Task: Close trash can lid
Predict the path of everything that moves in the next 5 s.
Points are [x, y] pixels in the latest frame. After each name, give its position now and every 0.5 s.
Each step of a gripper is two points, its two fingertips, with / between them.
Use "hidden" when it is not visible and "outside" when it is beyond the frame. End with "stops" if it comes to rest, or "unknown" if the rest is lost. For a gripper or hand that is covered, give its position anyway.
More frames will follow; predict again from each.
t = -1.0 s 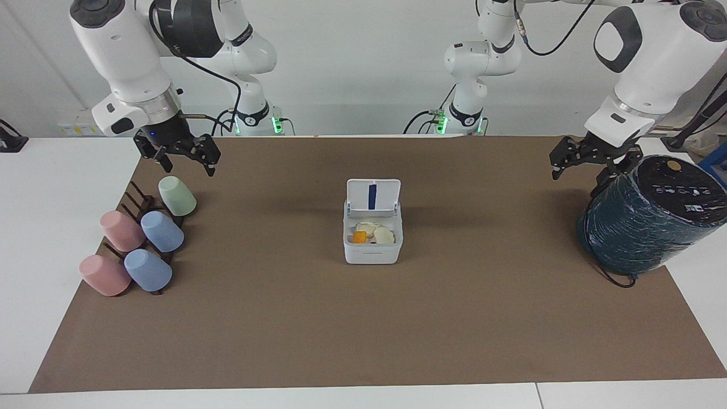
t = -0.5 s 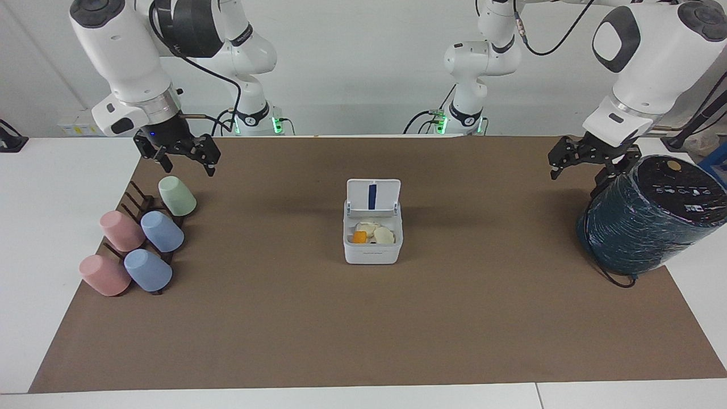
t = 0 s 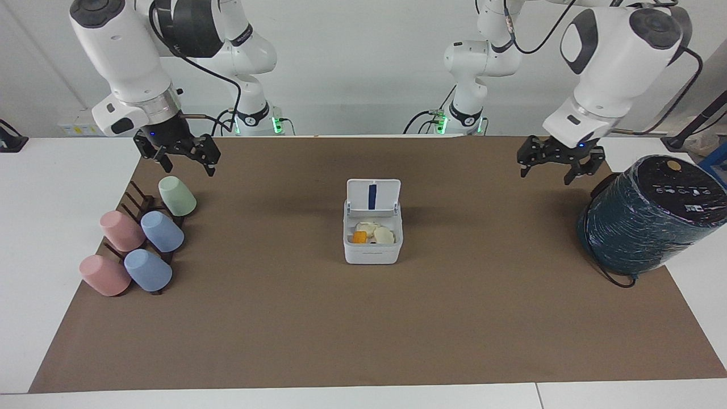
white trash can lid: [373, 194] [373, 194] [373, 194] [373, 194] [373, 194] [373, 196] [373, 200] [373, 204] [373, 209] [373, 207] [373, 195]
robot's left gripper: [501, 171]/[540, 176] [444, 162]/[474, 164] [419, 154]/[434, 155] [386, 163]/[392, 164] [374, 180]/[378, 180] [376, 189]/[378, 190] [394, 205]/[395, 205] [396, 213]/[397, 213] [396, 218]/[396, 218] [392, 233]/[392, 233] [394, 250]/[394, 250]

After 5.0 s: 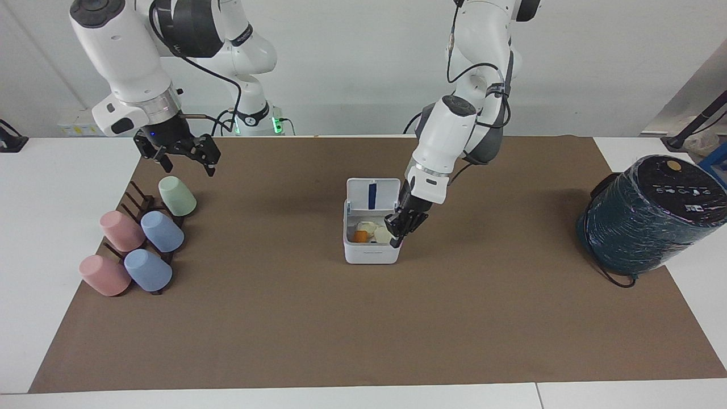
white trash can lid: [373, 194] [373, 194] [373, 194] [373, 195] [373, 200] [373, 212] [373, 220] stops
robot's left gripper: [393, 251]/[393, 251] [419, 227]/[419, 227] [397, 170]/[397, 169] [369, 167]/[370, 167] [378, 193]/[378, 193] [379, 217]/[379, 216] [376, 231]/[377, 231] [375, 235]/[375, 235] [412, 227]/[413, 227] [521, 208]/[521, 208] [573, 193]/[578, 191]

